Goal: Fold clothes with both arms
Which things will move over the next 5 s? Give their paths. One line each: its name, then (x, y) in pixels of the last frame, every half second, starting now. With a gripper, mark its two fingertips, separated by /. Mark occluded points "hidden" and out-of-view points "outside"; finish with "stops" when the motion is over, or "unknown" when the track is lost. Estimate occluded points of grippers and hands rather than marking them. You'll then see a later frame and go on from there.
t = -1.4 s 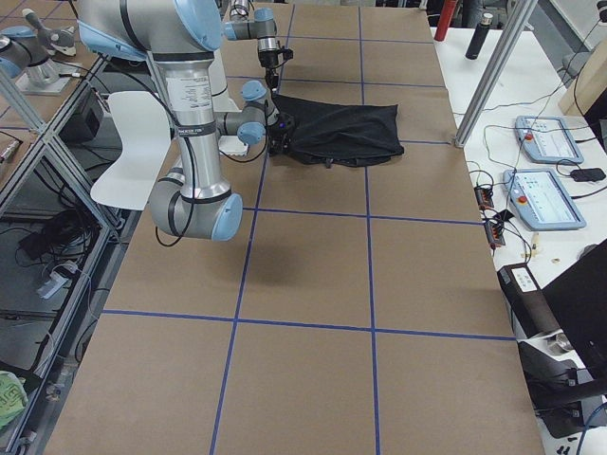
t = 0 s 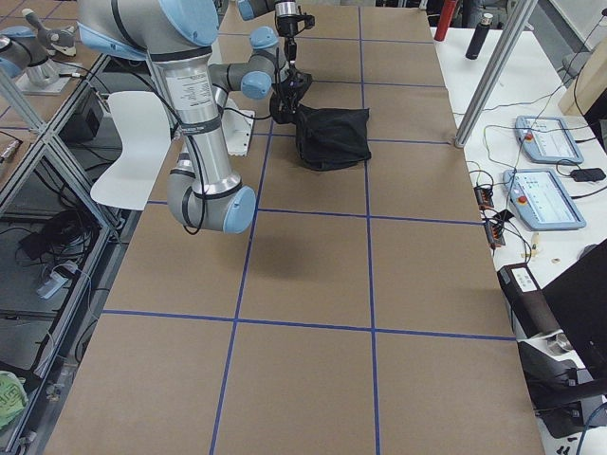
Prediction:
black garment: (325, 131) (329, 133) (334, 135) (338, 136) (342, 138) (346, 139) stops
robot's left gripper: (293, 74)/(293, 74) (323, 79)/(323, 79) (339, 81)/(339, 81) (348, 88)/(348, 88) (358, 91)/(358, 91) (367, 92)/(370, 95) (368, 86)/(373, 92) (368, 86)/(373, 92) (368, 86)/(373, 91) (366, 86)/(370, 90) (365, 84)/(368, 89)
robot's right gripper: (298, 114)/(297, 115) (320, 127)/(319, 128) (330, 144)/(329, 145) (343, 139)/(343, 140) (358, 142)/(358, 142) (373, 141)/(369, 147) (370, 119)/(361, 135) (342, 124)/(336, 135) (339, 137)/(339, 138) (354, 145)/(354, 145) (388, 145)/(388, 145)

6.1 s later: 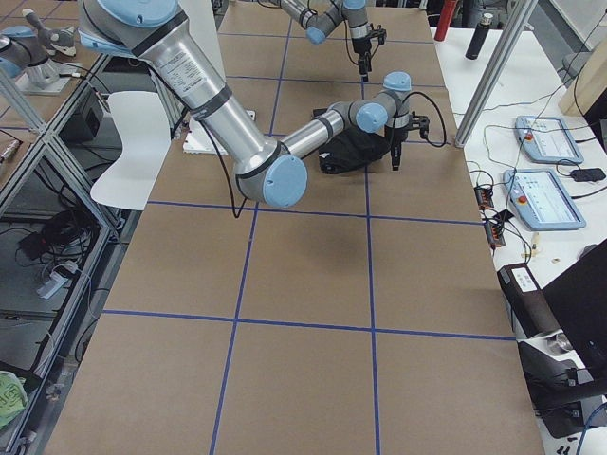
robot's left gripper: (371, 70)/(366, 79) (379, 41)/(371, 52) (377, 11)/(370, 21) outside outside outside outside/(339, 1) outside outside stops
robot's right gripper: (393, 166)/(394, 176) (375, 203)/(380, 224) (341, 251)/(348, 279) (307, 281)/(308, 314) (302, 282)/(301, 315) (305, 279)/(304, 312) stops

